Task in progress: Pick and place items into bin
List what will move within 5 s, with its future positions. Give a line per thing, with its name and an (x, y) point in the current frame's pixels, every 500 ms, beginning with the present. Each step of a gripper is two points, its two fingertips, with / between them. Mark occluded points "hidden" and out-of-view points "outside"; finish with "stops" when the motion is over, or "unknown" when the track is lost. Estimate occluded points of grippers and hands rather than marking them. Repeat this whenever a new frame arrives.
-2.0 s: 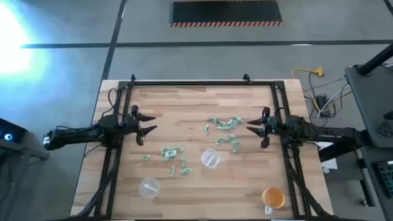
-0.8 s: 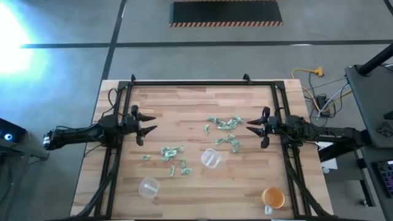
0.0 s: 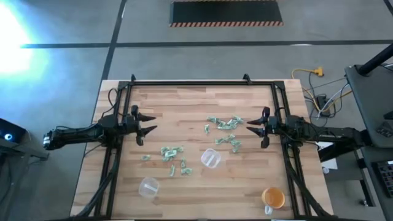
robot's left gripper: (157, 120)/(158, 126) (157, 120)/(158, 126) (157, 120)/(158, 126) (154, 114)/(155, 121) (156, 119)/(157, 126) (160, 123)/(160, 130) (170, 125)/(172, 130) (149, 137)/(152, 143) (140, 147)/(143, 153) (143, 150)/(147, 155) (144, 154)/(147, 159)
robot's right gripper: (246, 127)/(247, 123) (246, 127)/(246, 124) (248, 123)/(248, 120) (249, 123)/(249, 119) (247, 123)/(248, 120) (249, 128)/(249, 124) (249, 128)/(248, 123) (244, 130)/(244, 126) (241, 133)/(240, 129) stops

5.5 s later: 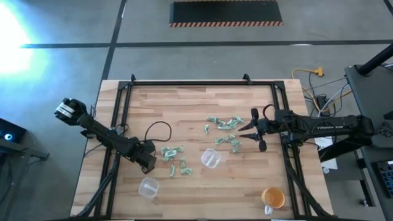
robot's left gripper: (146, 157)/(146, 158) (146, 157)/(146, 157) (149, 171)/(149, 171) (153, 187)/(153, 187) (151, 190)/(151, 190) (152, 187)/(152, 188) (149, 181)/(150, 185) (162, 160)/(162, 164) (163, 157)/(163, 161) stops

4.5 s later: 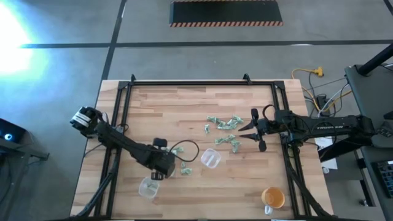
robot's left gripper: (166, 158)/(165, 162) (165, 159)/(165, 159) (166, 159)/(166, 159) (166, 159)/(166, 159) (164, 165)/(164, 165) (155, 182)/(155, 182) (149, 188)/(149, 188) (149, 186)/(149, 187) (146, 183)/(146, 189) (146, 180)/(147, 185) (151, 173)/(151, 179)
robot's right gripper: (239, 136)/(238, 131) (239, 134)/(238, 129) (236, 131)/(236, 127) (235, 129)/(235, 126) (235, 130)/(235, 127) (234, 130)/(234, 126) (234, 130)/(234, 126) (233, 131)/(233, 128) (231, 136)/(231, 133) (229, 139)/(229, 136) (229, 136)/(229, 136)

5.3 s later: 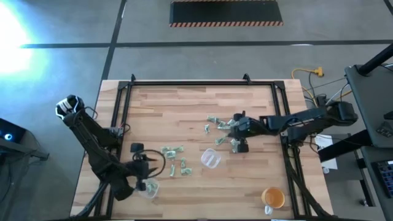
green wrapped candy: (227, 136) (223, 150) (214, 158) (213, 159) stops
robot's left gripper: (158, 160)/(158, 166) (161, 148)/(163, 154) stops
robot's right gripper: (228, 136)/(228, 136) (224, 150)/(224, 150) (215, 158)/(215, 158) (212, 159)/(212, 159) (213, 153)/(211, 149) (223, 136)/(223, 132) (222, 140)/(221, 136) (222, 142)/(221, 136) (222, 139)/(222, 138) (224, 136)/(224, 136) (224, 145)/(224, 145)

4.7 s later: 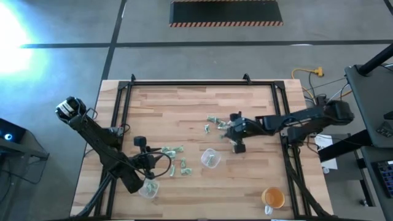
green wrapped candy: (223, 136) (219, 153) (214, 157) (213, 159) stops
green wrapped candy: (170, 153) (170, 153) (170, 153) (170, 153) (170, 153) (170, 153) hidden hidden hidden hidden (160, 168)
robot's left gripper: (161, 149)/(163, 154) (162, 149)/(163, 154) (162, 149)/(163, 155) (162, 149)/(163, 154) (161, 151)/(163, 156) (163, 151)/(164, 156) (170, 150)/(169, 156) (170, 151)/(170, 156) (170, 154)/(170, 154) (170, 154)/(170, 154) (158, 169)/(158, 169)
robot's right gripper: (225, 136)/(225, 136) (221, 151)/(221, 151) (215, 155)/(215, 155) (215, 158)/(215, 158) (214, 159)/(212, 154) (219, 152)/(217, 147) (225, 145)/(224, 141) (227, 142)/(226, 139) stops

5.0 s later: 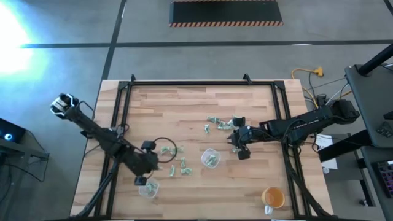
green wrapped candy: (160, 168) (156, 175) (153, 181) (151, 185) stops
green wrapped candy: hidden hidden hidden hidden (235, 143) (235, 143) hidden hidden hidden hidden (216, 156)
robot's left gripper: (158, 169)/(158, 169) (151, 181)/(151, 181) (151, 187)/(151, 187) (151, 183)/(151, 186) (157, 171)/(157, 176) (159, 167)/(159, 172) (159, 166)/(159, 171) stops
robot's right gripper: (228, 142)/(227, 139) (228, 142)/(227, 140) (228, 142)/(227, 140) (229, 142)/(228, 140) (234, 143)/(234, 139) (234, 141)/(235, 136) (234, 144)/(235, 138) (235, 144)/(235, 142) (232, 140)/(232, 140) (223, 138)/(223, 138) (218, 154)/(218, 154)

